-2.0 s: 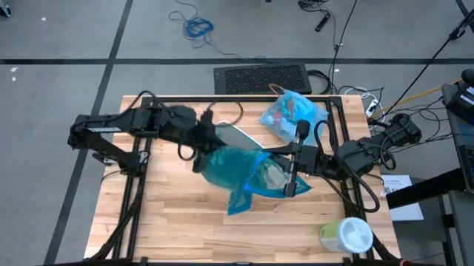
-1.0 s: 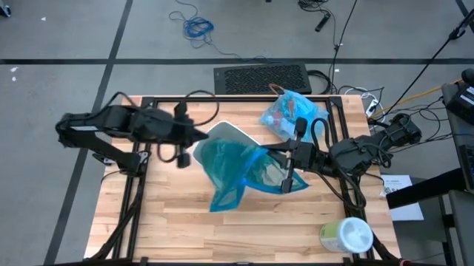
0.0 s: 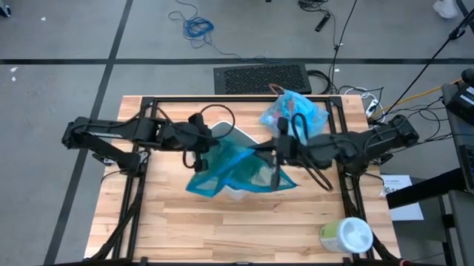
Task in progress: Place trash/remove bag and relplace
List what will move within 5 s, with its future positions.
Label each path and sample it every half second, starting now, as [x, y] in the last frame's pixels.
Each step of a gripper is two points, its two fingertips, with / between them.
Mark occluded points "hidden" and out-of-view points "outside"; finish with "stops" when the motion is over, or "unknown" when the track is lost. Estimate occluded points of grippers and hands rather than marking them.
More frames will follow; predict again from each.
empty blue trash bag: [238, 168] [228, 164] [229, 165] [230, 162] [232, 159] [230, 155] stops
robot's left gripper: [220, 143]/[220, 143] [203, 134]/[203, 134] [202, 140]/[202, 140] [202, 147]/[202, 147] [207, 168]/[207, 168] [200, 152]/[200, 152] [194, 157]/[194, 157] [187, 153]/[187, 153] [190, 157]/[190, 157] stops
robot's right gripper: [247, 149]/[247, 149] [227, 136]/[227, 136] [225, 144]/[225, 144] [227, 134]/[227, 134] [226, 127]/[226, 127] [229, 122]/[229, 122] [228, 122]/[228, 122] [229, 122]/[229, 122] [230, 122]/[230, 122] [232, 124]/[232, 124] [232, 127]/[235, 121]

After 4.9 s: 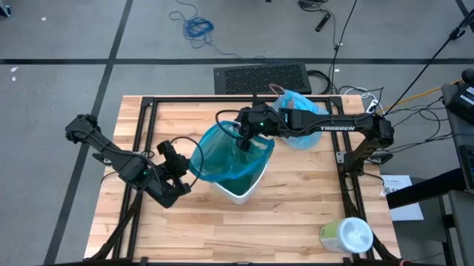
empty blue trash bag: [233, 154] [233, 157] [234, 160] [236, 161] [238, 162] [250, 162] [260, 164] [269, 167] [276, 170] [281, 172] [285, 175]
white plastic trash bin: [233, 161] [235, 163] [237, 164] [239, 164] [244, 166] [265, 171] [278, 174] [278, 174] [279, 174] [281, 175] [283, 177]
robot's left gripper: [193, 161]/[193, 161] [187, 151]/[187, 151] [203, 142]/[203, 142] [216, 130]/[216, 130] [217, 132]/[217, 132] [217, 135]/[217, 135] [221, 144]/[221, 144] [232, 158]/[232, 158] [250, 178]/[250, 178] [251, 186]/[251, 186] [260, 200]/[260, 200]
robot's right gripper: [233, 126]/[235, 122] [230, 127]/[233, 119] [229, 126]/[232, 119] [229, 127]/[233, 116] [230, 128]/[234, 116] [231, 129]/[234, 116] [235, 134]/[238, 121] [265, 158]/[266, 143] [288, 180]/[289, 165] [301, 189]/[303, 175] [309, 195]/[311, 184]

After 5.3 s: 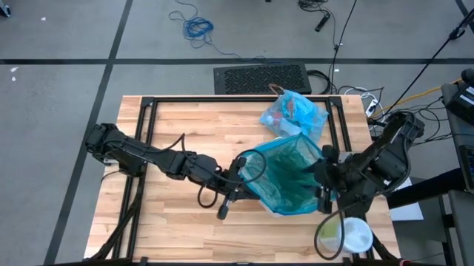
empty blue trash bag: [286, 174] [287, 174] [286, 173] [285, 172] [284, 169] [283, 168] [277, 153] [272, 138] [270, 133] stops
white plastic trash bin: [284, 177] [284, 177] [284, 176] [284, 175] [283, 174] [282, 173] [277, 159] [271, 145] [269, 139] stops
robot's left gripper: [259, 199]/[259, 199] [269, 192]/[269, 192] [278, 215]/[278, 215] [276, 219]/[276, 219] [274, 205]/[274, 205] [271, 202]/[271, 202] [267, 199]/[267, 199] [262, 190]/[262, 190] [262, 156]/[262, 156] [259, 180]/[259, 180] [259, 177]/[259, 177]
robot's right gripper: [300, 184]/[301, 172] [299, 195]/[299, 193] [303, 178]/[303, 178] [309, 170]/[309, 170] [305, 168]/[305, 168] [304, 198]/[304, 198] [294, 205]/[294, 205] [266, 172]/[266, 172] [284, 173]/[284, 173] [293, 158]/[293, 158] [294, 158]/[294, 158]

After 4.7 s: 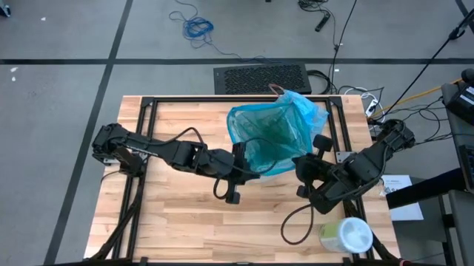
empty blue trash bag: [270, 137] [268, 135] [268, 133] [267, 132] [267, 132] [267, 131] [268, 129] [265, 130] [262, 135] [259, 138] [259, 139]
white plastic trash bin: [269, 141] [267, 139] [267, 137] [267, 137] [267, 137] [267, 136] [266, 135] [265, 135] [262, 139] [259, 143] [259, 143]
robot's left gripper: [259, 178]/[259, 178] [262, 180]/[262, 180] [258, 165]/[258, 165] [255, 165]/[255, 165] [252, 170]/[252, 170] [237, 131]/[237, 131] [235, 108]/[235, 108] [229, 112]/[229, 112] [224, 114]/[224, 114] [219, 111]/[219, 111] [226, 124]/[226, 124]
robot's right gripper: [293, 159]/[293, 159] [294, 158]/[294, 158] [294, 158]/[294, 158] [291, 145]/[291, 145] [294, 112]/[294, 112] [286, 101]/[286, 101] [285, 90]/[285, 90] [283, 99]/[283, 99] [276, 111]/[276, 111] [271, 112]/[271, 112] [271, 112]/[271, 112]

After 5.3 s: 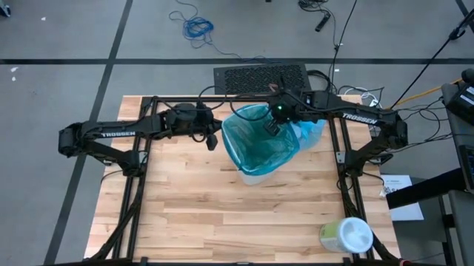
robot's left gripper: [227, 124]/[227, 124] [227, 124]/[227, 124] [227, 124]/[227, 124] [227, 124]/[227, 124] [219, 116]/[219, 116] [222, 148]/[222, 148] [240, 166]/[240, 166] [240, 168]/[240, 168] [238, 167]/[238, 167] [236, 174]/[236, 174] [234, 171]/[234, 171]
robot's right gripper: [272, 113]/[272, 113] [287, 104]/[287, 104] [289, 149]/[289, 149] [288, 158]/[288, 158] [285, 158]/[285, 158] [285, 158]/[285, 158] [285, 158]/[285, 158] [285, 158]/[285, 158] [287, 161]/[287, 161] [288, 170]/[288, 169] [265, 178]/[265, 178]

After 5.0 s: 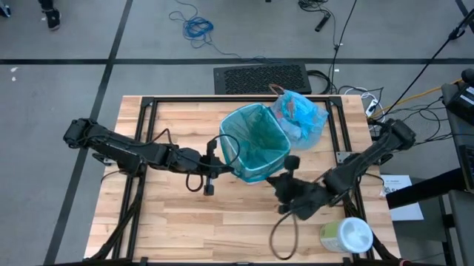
empty blue trash bag: [255, 142] [255, 141] [256, 141] [255, 141] [255, 142] [255, 142] [255, 142] [255, 142] [253, 143] [248, 146] [240, 146]
white plastic trash bin: [255, 143] [255, 143] [255, 143] [255, 143] [255, 143] [255, 143] [255, 143] [255, 143] [253, 144] [248, 148] [240, 148]
robot's left gripper: [234, 171]/[234, 171] [235, 171]/[235, 171] [235, 173]/[235, 173] [236, 174]/[236, 174] [232, 175]/[232, 175] [207, 141]/[207, 141] [219, 135]/[219, 135] [220, 123]/[220, 123] [226, 132]/[226, 132] [220, 132]/[220, 132] [208, 129]/[208, 129]
robot's right gripper: [266, 178]/[266, 178] [262, 179]/[262, 179] [264, 178]/[264, 178] [263, 175]/[263, 175] [273, 181]/[273, 181] [294, 163]/[294, 163] [296, 151]/[296, 151] [297, 137]/[297, 137] [290, 143]/[290, 143] [274, 159]/[274, 159] [273, 163]/[273, 163]

